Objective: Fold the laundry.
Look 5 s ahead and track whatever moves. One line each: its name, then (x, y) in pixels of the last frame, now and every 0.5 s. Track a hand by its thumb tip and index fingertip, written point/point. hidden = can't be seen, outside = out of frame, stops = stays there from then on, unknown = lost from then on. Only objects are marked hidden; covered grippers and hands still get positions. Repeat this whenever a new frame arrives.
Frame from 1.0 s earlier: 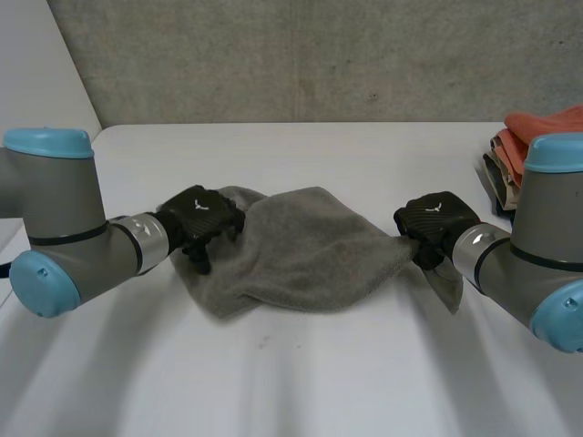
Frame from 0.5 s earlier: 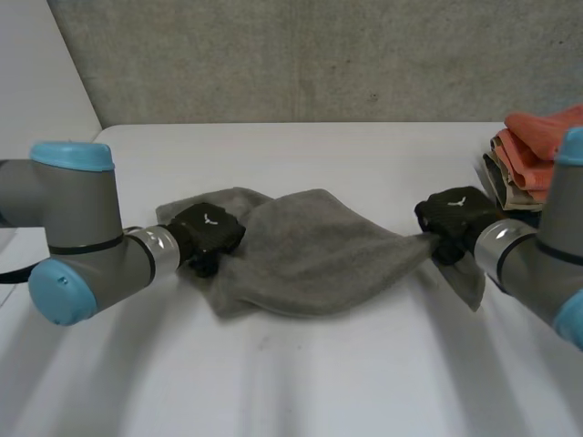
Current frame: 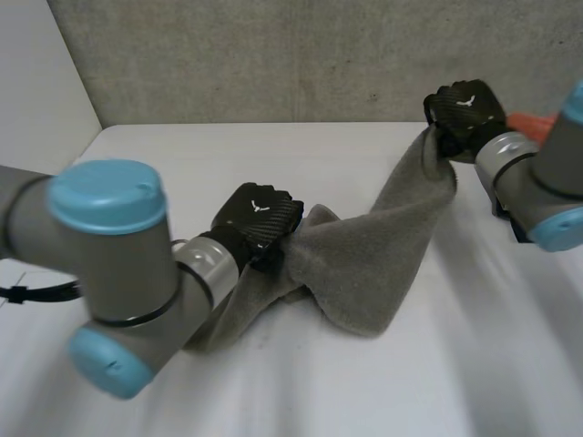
gray towel: (332, 255) (319, 260) (319, 260) (325, 250) (294, 188) (262, 158) (247, 170) (242, 156) (251, 103) (279, 128) (318, 205)
left robot hand: (270, 269)/(291, 232) (228, 250)/(251, 168) (195, 366)/(221, 297) (196, 309)/(210, 272) (177, 140)/(187, 113) outside outside outside (102, 60)/(108, 38) (128, 128)/(136, 105) (172, 241)/(183, 216)
right robot hand: (448, 153)/(434, 125) (446, 194)/(438, 118) (377, 334)/(356, 271) (428, 291)/(410, 249) (447, 137)/(437, 104) (403, 111)/(401, 78) (331, 221)/(334, 186) (331, 231)/(333, 198) (438, 91)/(432, 67) (483, 120)/(471, 93) (487, 263)/(469, 225)

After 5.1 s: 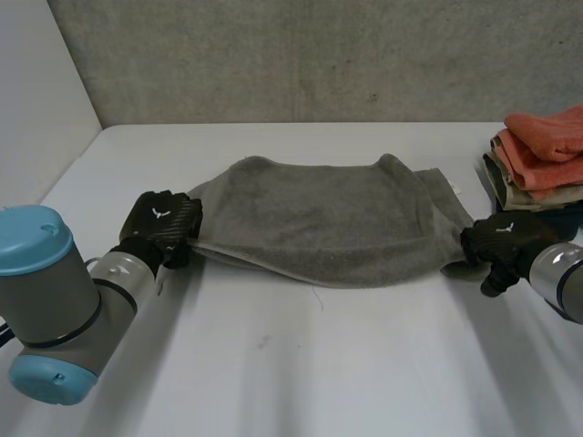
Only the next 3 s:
gray towel: (326, 220) (323, 209) (321, 208) (332, 221) (324, 215) (316, 208) (308, 201)
left robot hand: (180, 263)/(192, 239) (177, 254)/(189, 232) (186, 244)/(197, 222) (170, 273)/(189, 249) (163, 268)/(179, 245) (156, 263)/(169, 241) (148, 259)/(159, 237)
right robot hand: (488, 291)/(468, 251) (468, 269)/(444, 223) (462, 242)/(445, 218) (503, 257)/(483, 235) (497, 253)/(480, 231) (491, 249)/(477, 227) (486, 246)/(475, 223)

